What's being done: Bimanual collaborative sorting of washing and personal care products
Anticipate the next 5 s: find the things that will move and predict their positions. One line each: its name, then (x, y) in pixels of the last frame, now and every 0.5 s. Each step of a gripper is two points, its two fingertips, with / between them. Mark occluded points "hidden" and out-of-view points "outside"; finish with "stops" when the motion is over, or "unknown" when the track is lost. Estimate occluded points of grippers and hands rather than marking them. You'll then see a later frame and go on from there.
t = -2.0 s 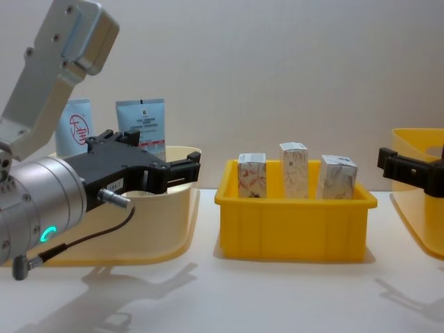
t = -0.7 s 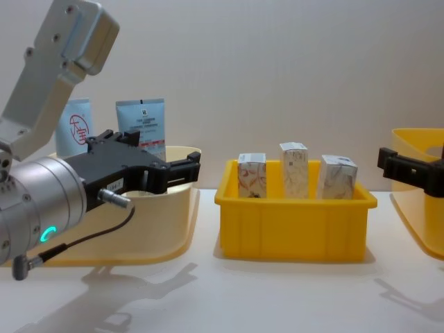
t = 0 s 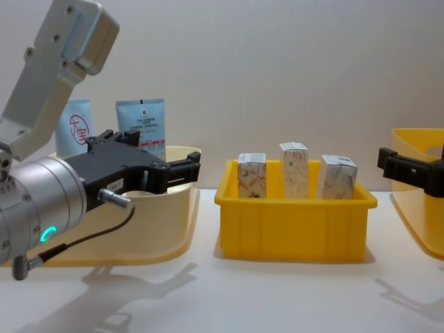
light blue cleanser tube: (146, 169) (146, 169) (146, 169) (146, 169) (146, 169) (146, 169) (146, 169) (145, 168) (147, 166) (149, 151) (151, 115)
left gripper: (134, 137)/(195, 161) (132, 138)/(191, 160) (114, 139)/(172, 157) (101, 143)/(158, 156) (104, 149)/(158, 157) (115, 151)/(166, 156) (124, 150)/(173, 153) (129, 149)/(171, 150) (134, 149)/(164, 148) (139, 135)/(162, 134) (141, 101)/(164, 96)

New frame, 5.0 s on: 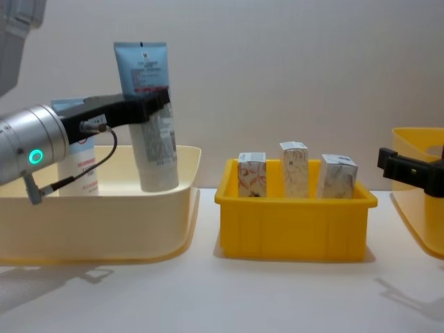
light blue cleanser tube: (151, 115) (166, 84) (219, 68) (265, 70) (285, 73) (292, 74) stops
left gripper: (141, 101)/(164, 96) (157, 71)/(182, 64) (204, 51)/(232, 44) (254, 53)/(283, 47) (274, 55)/(304, 48) (281, 56)/(311, 49) (283, 56)/(313, 49) (284, 56)/(314, 49) (284, 56)/(313, 49) (284, 56)/(313, 49) (282, 53)/(319, 49)
right gripper: (384, 158)/(443, 152) (384, 158)/(443, 152) (384, 158)/(443, 152) (384, 158)/(443, 152) (379, 152)/(439, 145) (367, 139)/(423, 130) (335, 129)/(382, 119) (292, 137)/(335, 123) (266, 144)/(302, 129) (249, 143)/(283, 130) (245, 142)/(274, 131)

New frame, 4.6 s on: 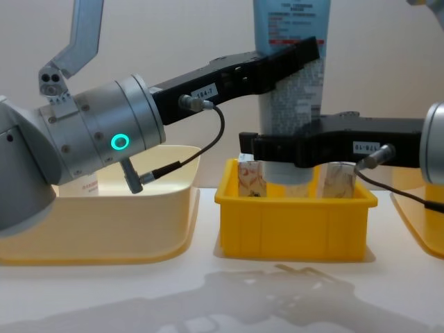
light blue cleanser tube: (291, 75) (291, 75) (292, 74) (325, 71) (380, 66) (431, 60) hidden hidden hidden hidden hidden
left gripper: (284, 56)/(313, 49) (281, 53)/(320, 49) (279, 50)/(327, 49) stops
right gripper: (246, 143)/(280, 130) (245, 142)/(272, 131) (245, 141)/(265, 133) (278, 134)/(295, 127) (333, 123)/(350, 118) (405, 99)/(423, 96) outside outside outside outside outside

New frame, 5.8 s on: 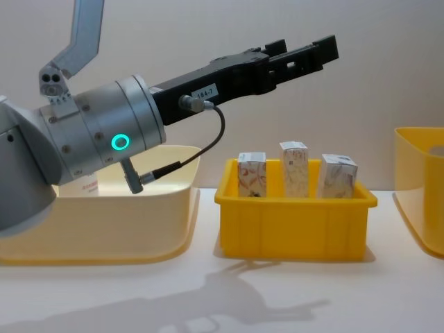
left gripper: (278, 49)/(330, 49) (278, 49)/(330, 49) (268, 65)/(320, 67) (240, 94)/(294, 101) (207, 120)/(263, 134) (169, 133)/(228, 153) (139, 137)/(201, 160) (134, 137)/(195, 161) stops
right gripper: outside outside (441, 93)/(443, 92) (413, 125)/(443, 121) (386, 155)/(443, 149) (383, 158)/(443, 152) (369, 158)/(432, 151) (348, 155)/(410, 147) (329, 161)/(391, 155) (312, 168)/(371, 162) (302, 171)/(360, 166)

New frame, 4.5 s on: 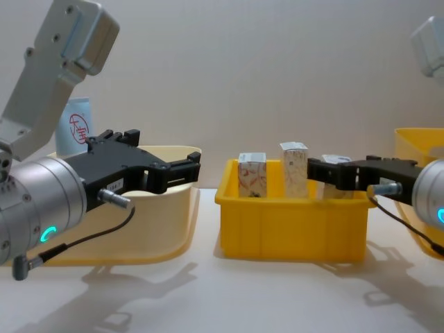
white carton with gray pattern: (334, 198) (334, 198) (334, 198) (330, 198) (332, 188) (340, 135) (377, 61) hidden hidden hidden hidden
right gripper: (312, 168)/(371, 162) (302, 171)/(360, 166) (305, 173)/(357, 169) (317, 173)/(346, 170) (321, 163)/(350, 160) (330, 110)/(359, 108) (372, 35)/(402, 36) outside outside outside (443, 143)/(443, 143)

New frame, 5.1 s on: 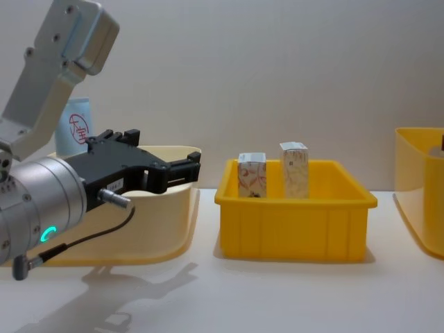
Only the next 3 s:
right gripper: (443, 143)/(443, 143) (432, 149)/(443, 149) (422, 143)/(443, 143) (417, 117)/(443, 119) (412, 80)/(443, 82) (407, 62)/(443, 64) (406, 70)/(443, 72)

